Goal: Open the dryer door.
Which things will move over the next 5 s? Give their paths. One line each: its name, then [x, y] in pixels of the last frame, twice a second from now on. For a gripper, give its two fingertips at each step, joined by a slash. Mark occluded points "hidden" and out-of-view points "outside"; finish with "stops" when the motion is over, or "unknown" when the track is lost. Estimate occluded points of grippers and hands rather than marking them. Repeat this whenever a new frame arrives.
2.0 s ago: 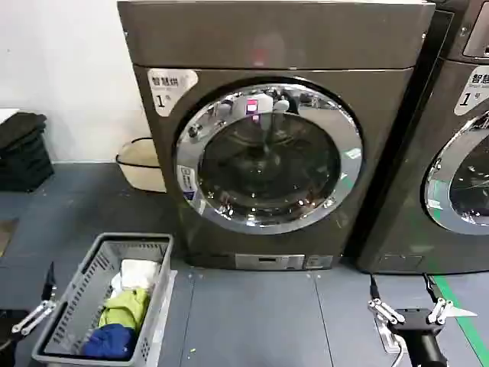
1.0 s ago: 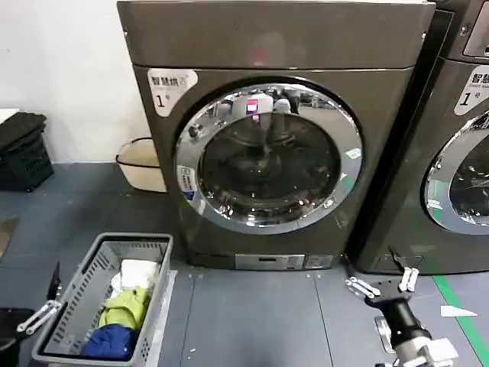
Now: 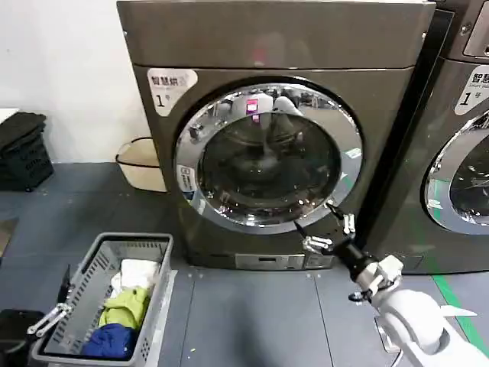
left gripper: [0, 259]/[70, 264] [3, 258]/[73, 265] [3, 257]/[73, 265] [5, 258]/[75, 266] [8, 258]/[77, 267] [7, 259]/[77, 267] [7, 260]/[77, 268] [11, 256]/[80, 265] [15, 253]/[82, 263] [28, 238]/[92, 250] [48, 215]/[105, 229]
right gripper: [293, 220]/[325, 202] [270, 209]/[300, 190] [252, 200]/[281, 180] [235, 201]/[263, 180] [217, 200]/[245, 178] [202, 196]/[232, 175] [189, 194]/[220, 172] [178, 195]/[209, 172] [168, 196]/[197, 173] [163, 204]/[192, 178] [162, 216]/[191, 187]

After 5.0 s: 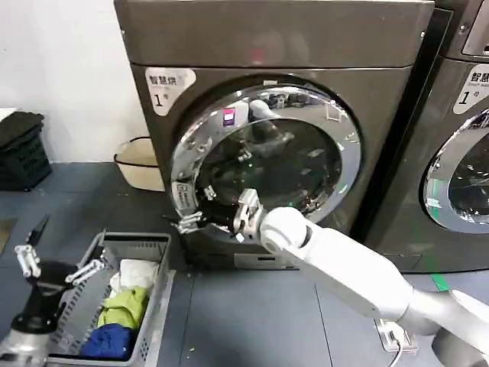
round chrome-rimmed glass dryer door: [265, 164] [265, 171] [266, 182] [271, 191] [277, 200] [281, 205] [283, 208] [296, 220] [355, 238] [405, 248] [434, 242]
left gripper: [48, 215]/[105, 229] [86, 193]/[130, 210] [106, 180]/[145, 196] [148, 180]/[181, 204] [196, 177]/[221, 210] [222, 178]/[241, 213] [246, 184]/[264, 222] [270, 193]/[284, 233] [301, 199]/[316, 240] [332, 205]/[347, 246] [365, 206]/[380, 248]
right gripper: [162, 216]/[191, 187] [170, 236]/[197, 200] [182, 268]/[202, 221] [212, 293]/[220, 238] [251, 300]/[245, 245] [303, 286]/[307, 232] [402, 277]/[423, 230] outside outside outside outside

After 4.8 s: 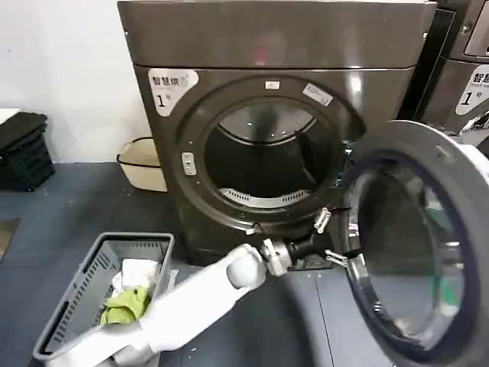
round chrome-rimmed glass dryer door: [427, 247] [444, 235] [449, 226] [449, 226] [451, 215] [452, 209] stops
left gripper: [351, 208]/[364, 249] [386, 203]/[404, 247] [401, 206]/[419, 248] [406, 204]/[423, 247] [397, 213]/[417, 258] [338, 215]/[361, 255] [203, 205]/[233, 228] [169, 240]/[199, 252] [134, 276]/[165, 276] [104, 303]/[135, 293] [91, 294]/[123, 277]

